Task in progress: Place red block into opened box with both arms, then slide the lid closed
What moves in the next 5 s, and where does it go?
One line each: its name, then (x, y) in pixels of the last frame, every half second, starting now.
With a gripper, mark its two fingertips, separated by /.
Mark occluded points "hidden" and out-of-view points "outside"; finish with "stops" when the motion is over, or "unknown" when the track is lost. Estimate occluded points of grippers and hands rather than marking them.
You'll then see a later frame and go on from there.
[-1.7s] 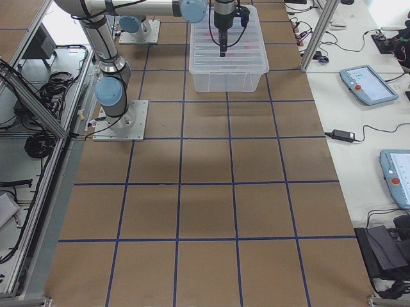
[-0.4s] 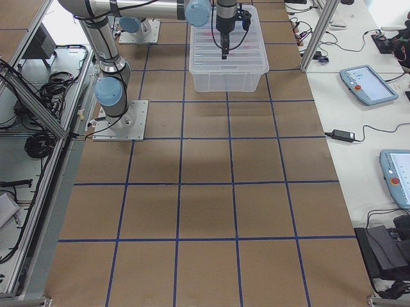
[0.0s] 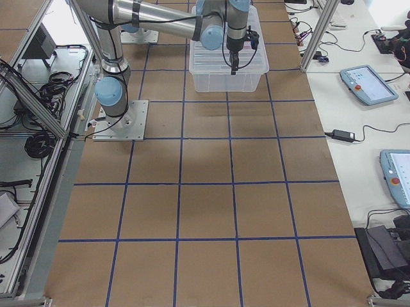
clear plastic box lid: (227, 38) (228, 42) (228, 46) (229, 51) (228, 55) (228, 60) stops
black robot gripper: (233, 74)/(233, 71) (234, 82)/(234, 78) (234, 89)/(234, 85) (233, 96)/(233, 92) (231, 101)/(231, 97) (228, 106)/(229, 102) (227, 98)/(228, 94) (228, 76)/(228, 73) (228, 58)/(228, 55) (226, 56)/(227, 53) (226, 56)/(226, 52)

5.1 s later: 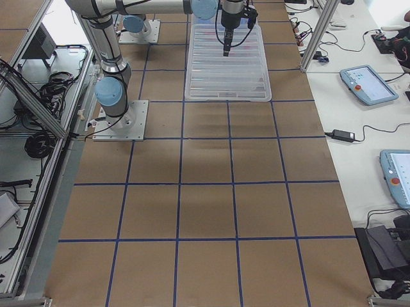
black robot gripper: (225, 56)/(226, 52) (225, 56)/(226, 52) (225, 56)/(226, 52) (226, 56)/(226, 52) (226, 56)/(226, 53) (227, 58)/(227, 55) (230, 78)/(231, 75) (228, 100)/(229, 96) (219, 118)/(221, 114) stops

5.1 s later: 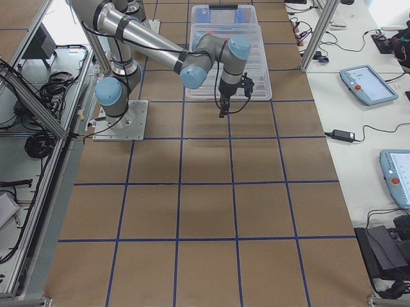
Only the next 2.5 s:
clear plastic box lid: (228, 61) (228, 52) (228, 42) (228, 41) stops
black robot gripper: (222, 117)/(222, 113) (224, 104)/(225, 100) (226, 90)/(227, 87) (228, 79)/(228, 75) (229, 67)/(230, 63) (226, 58)/(226, 55)

